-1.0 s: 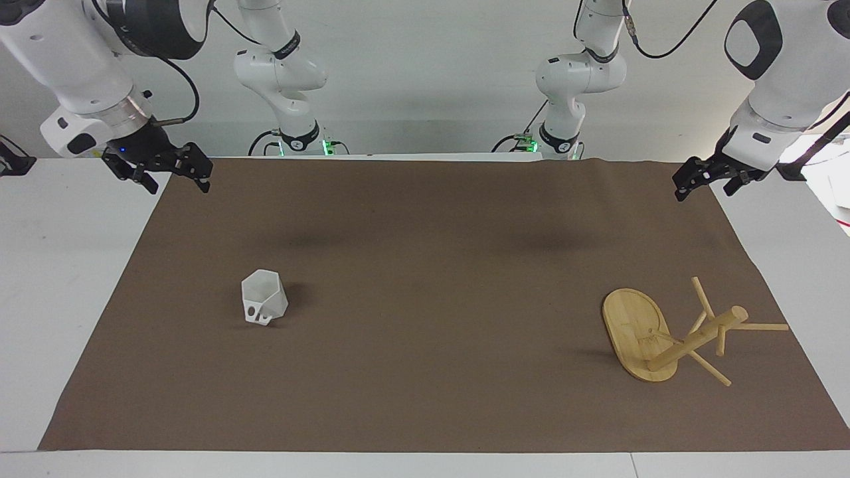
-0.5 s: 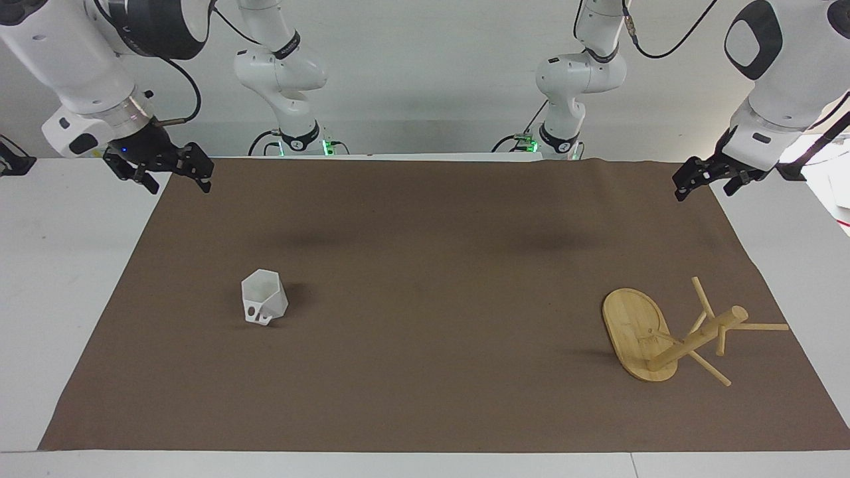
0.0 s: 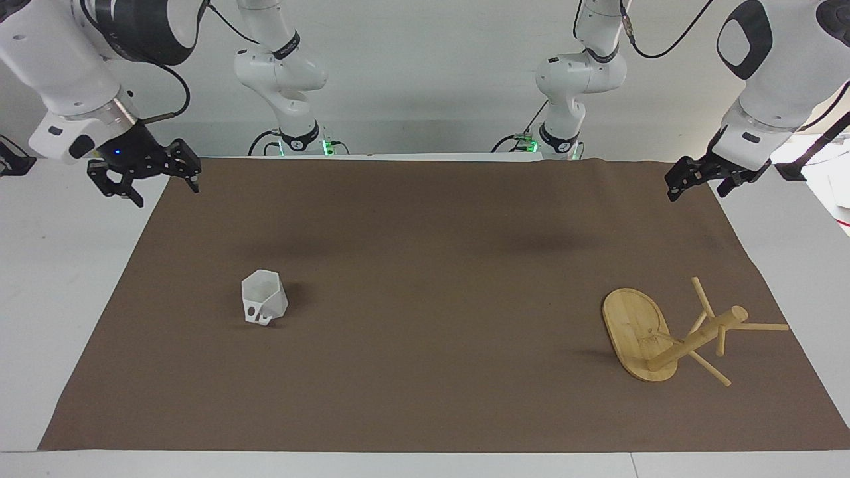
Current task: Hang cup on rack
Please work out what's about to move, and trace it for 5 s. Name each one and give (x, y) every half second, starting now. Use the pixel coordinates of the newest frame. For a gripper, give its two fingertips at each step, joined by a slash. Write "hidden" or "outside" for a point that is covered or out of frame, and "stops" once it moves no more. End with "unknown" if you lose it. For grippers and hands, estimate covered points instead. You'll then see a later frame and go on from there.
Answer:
white faceted cup: (264, 296) (264, 296) (264, 296) (264, 296) (264, 296) (264, 296) (264, 296) (267, 297) (281, 294) (359, 281) (431, 257)
robot's left gripper: (675, 197)/(722, 192) (662, 197)/(706, 196) (667, 197)/(711, 195) (667, 197)/(710, 195) (667, 197)/(710, 195) (667, 197)/(710, 195) (667, 197)/(710, 195) (667, 197)/(710, 195) (666, 197)/(709, 195) (623, 194)/(666, 191) (496, 206)/(536, 201)
robot's right gripper: (143, 203)/(194, 190) (145, 256)/(179, 221) (200, 279)/(220, 243) (216, 295)/(235, 262) (235, 306)/(252, 273) (249, 313)/(266, 279) (268, 320)/(283, 286) (274, 320)/(289, 286) (288, 317)/(299, 289) (375, 301)/(380, 270) (442, 283)/(447, 253)

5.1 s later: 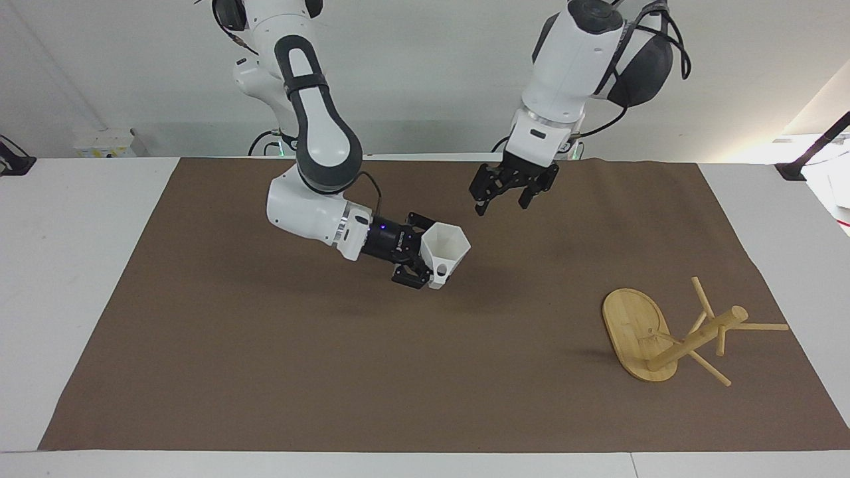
white faceted cup: (444, 252) (448, 250) (449, 250) (449, 250) (458, 255) (515, 282) (589, 315) (607, 324) (627, 331) (637, 333) (646, 337)
robot's left gripper: (482, 213)/(521, 207) (457, 233)/(497, 225) (453, 243)/(480, 237) (465, 245)/(466, 244) (469, 247)/(470, 247) (533, 274)/(534, 274) (601, 301)/(601, 301) (611, 311)/(612, 311) (630, 318)/(630, 318) (638, 319)/(638, 319) (650, 319)/(650, 318)
robot's right gripper: (450, 278)/(454, 247) (454, 273)/(459, 242) (452, 274)/(457, 244) (453, 274)/(458, 244) (442, 276)/(449, 239) (354, 274)/(362, 239) (242, 288)/(257, 254) (167, 258)/(198, 223) (145, 185)/(193, 168) (138, 166)/(188, 163) (143, 157)/(193, 156)

